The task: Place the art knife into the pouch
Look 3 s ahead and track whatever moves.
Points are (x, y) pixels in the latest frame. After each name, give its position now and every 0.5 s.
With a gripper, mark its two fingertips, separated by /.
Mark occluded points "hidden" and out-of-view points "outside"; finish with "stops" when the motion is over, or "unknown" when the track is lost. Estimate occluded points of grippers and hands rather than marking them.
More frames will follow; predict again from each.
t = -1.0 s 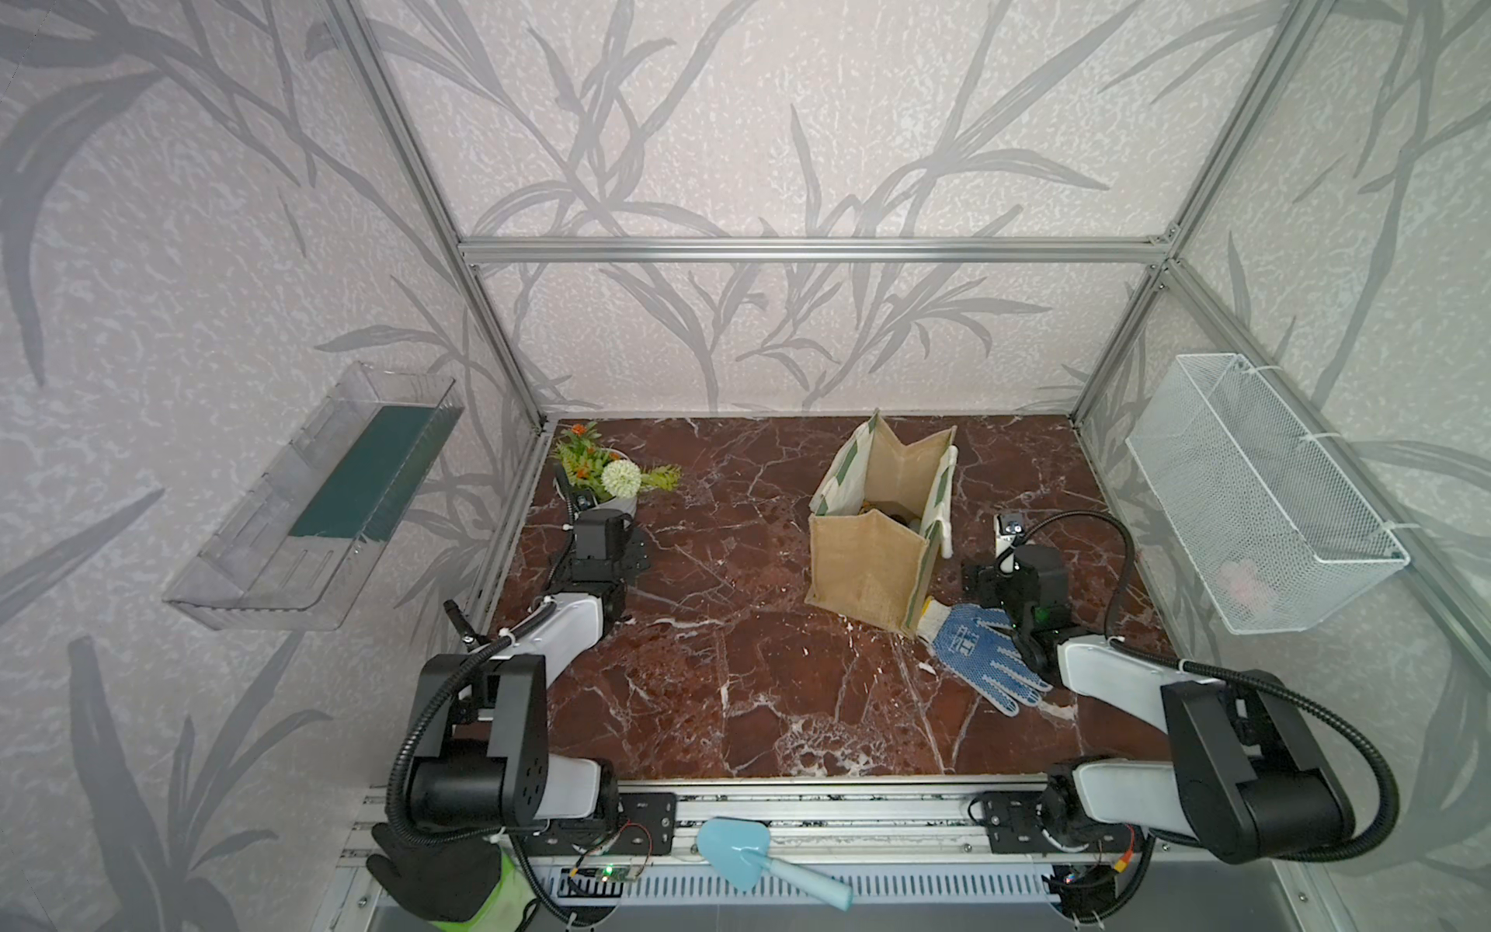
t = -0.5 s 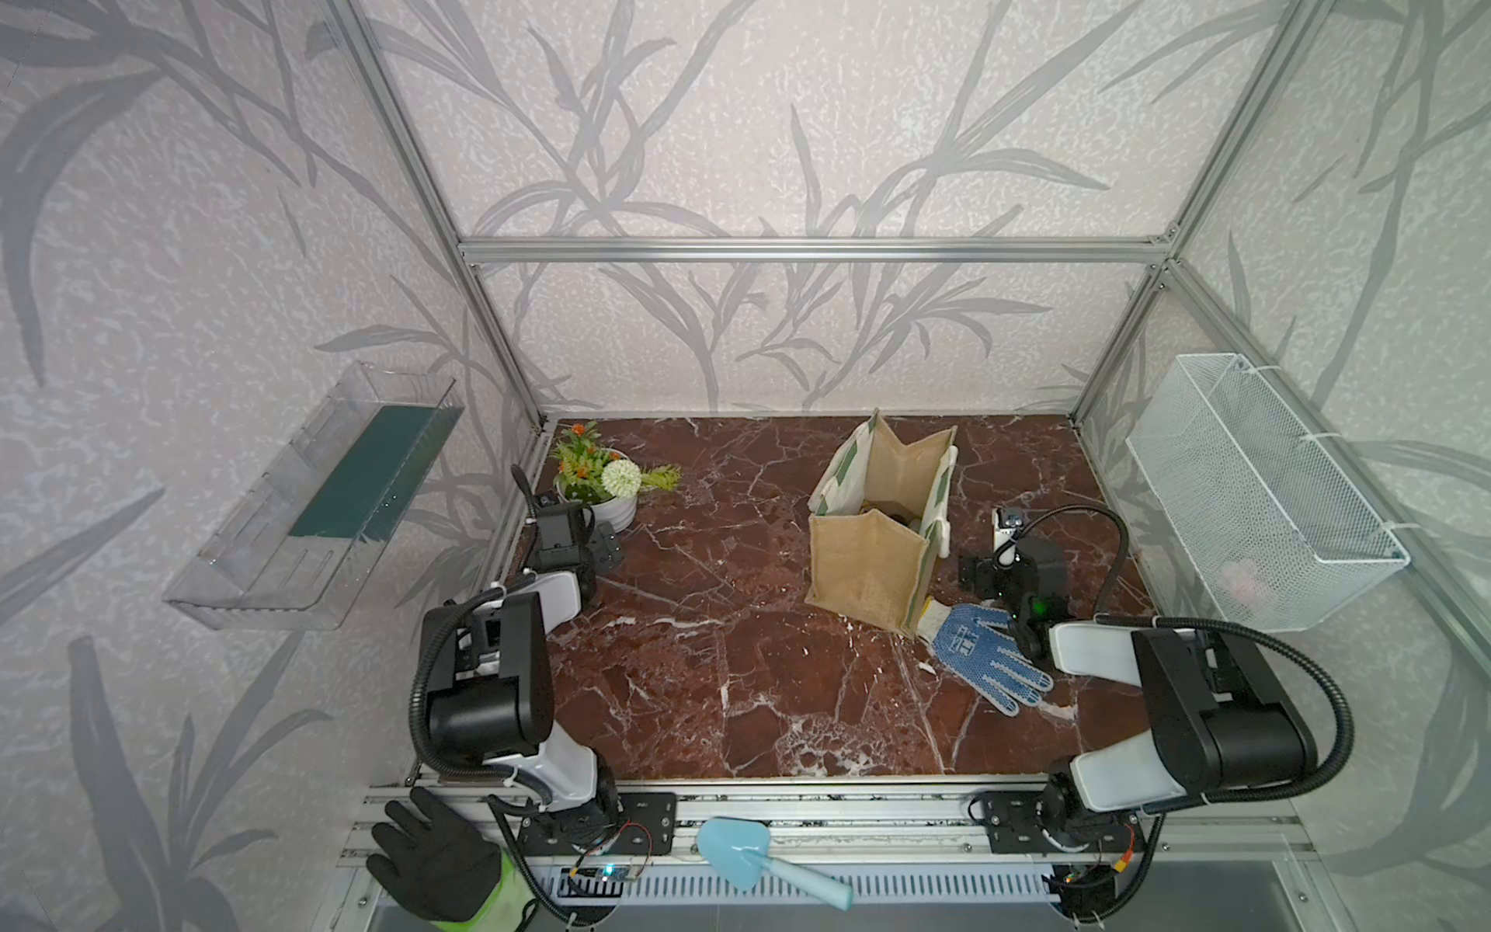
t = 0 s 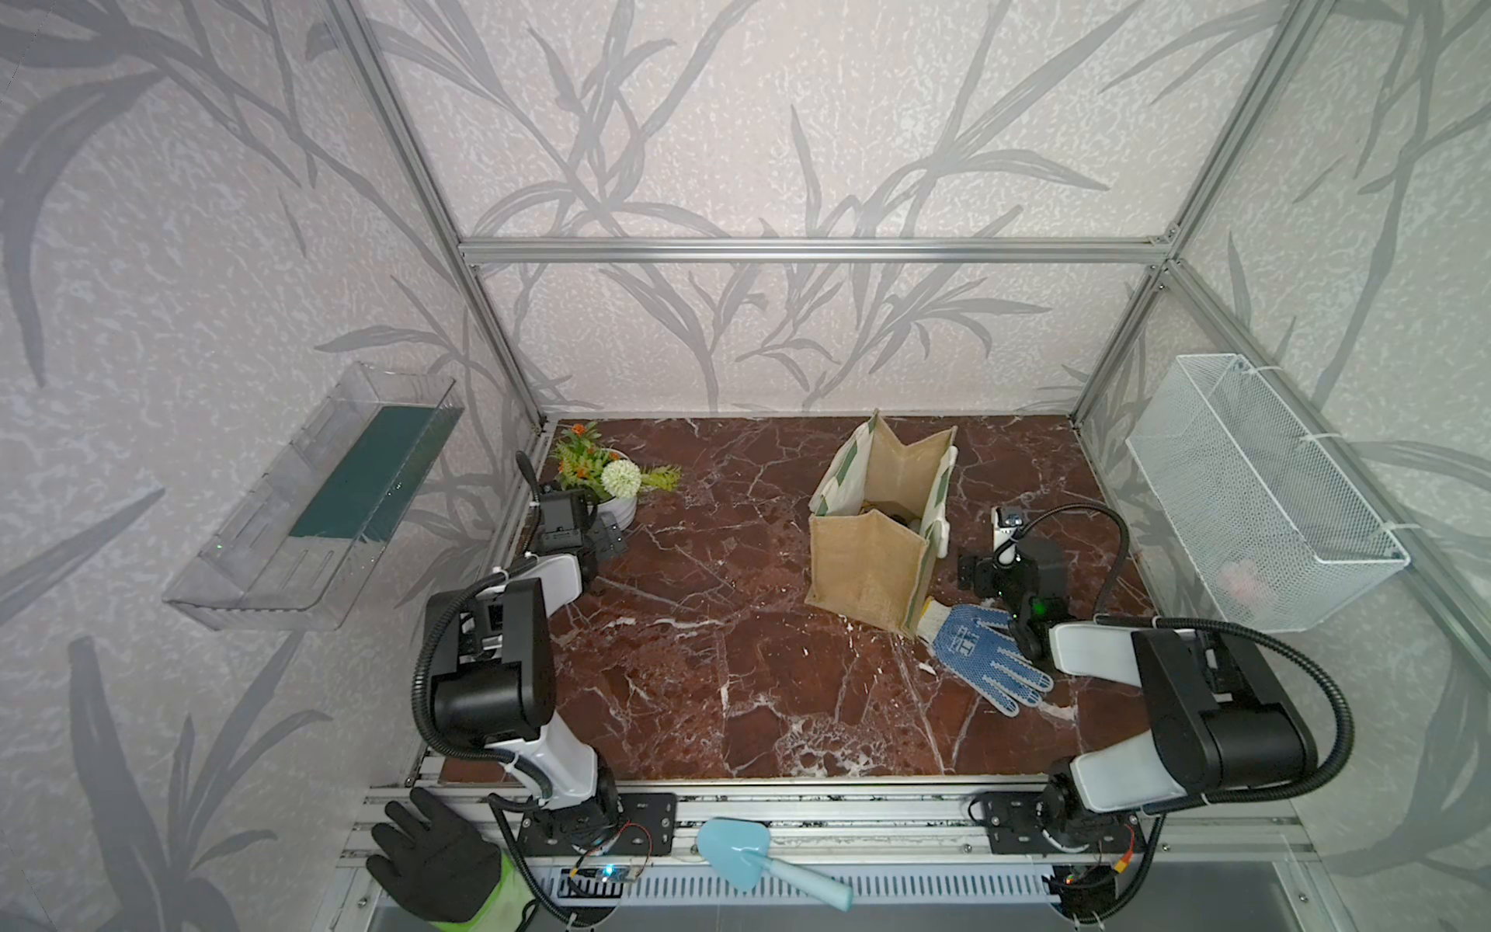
robot's left gripper: (555, 552)/(606, 530) (562, 543)/(617, 527) (571, 552)/(624, 536) (600, 554)/(655, 550) stops

